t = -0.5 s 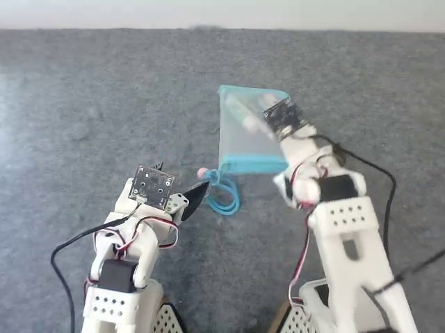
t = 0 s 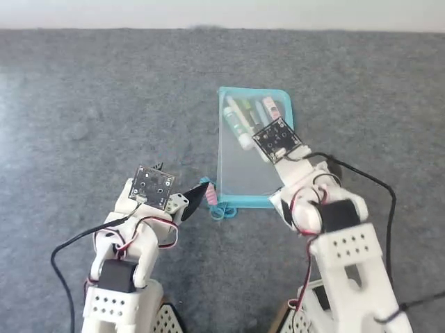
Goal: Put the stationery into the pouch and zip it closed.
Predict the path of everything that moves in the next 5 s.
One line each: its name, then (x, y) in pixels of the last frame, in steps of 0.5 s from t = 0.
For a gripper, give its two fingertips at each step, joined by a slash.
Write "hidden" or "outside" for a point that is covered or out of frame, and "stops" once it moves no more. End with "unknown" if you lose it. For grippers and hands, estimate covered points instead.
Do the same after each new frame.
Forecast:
left gripper: (163, 162)/(209, 182) (154, 161)/(202, 178) (145, 160)/(195, 173) (146, 169)/(196, 181) (147, 179)/(197, 189) (148, 189)/(198, 199) (150, 204)/(199, 216) stops
right gripper: (282, 174)/(321, 158) (283, 185)/(307, 175) (284, 196)/(294, 191) (288, 199)/(296, 195) (291, 202)/(298, 199) (294, 204)/(299, 202) stops

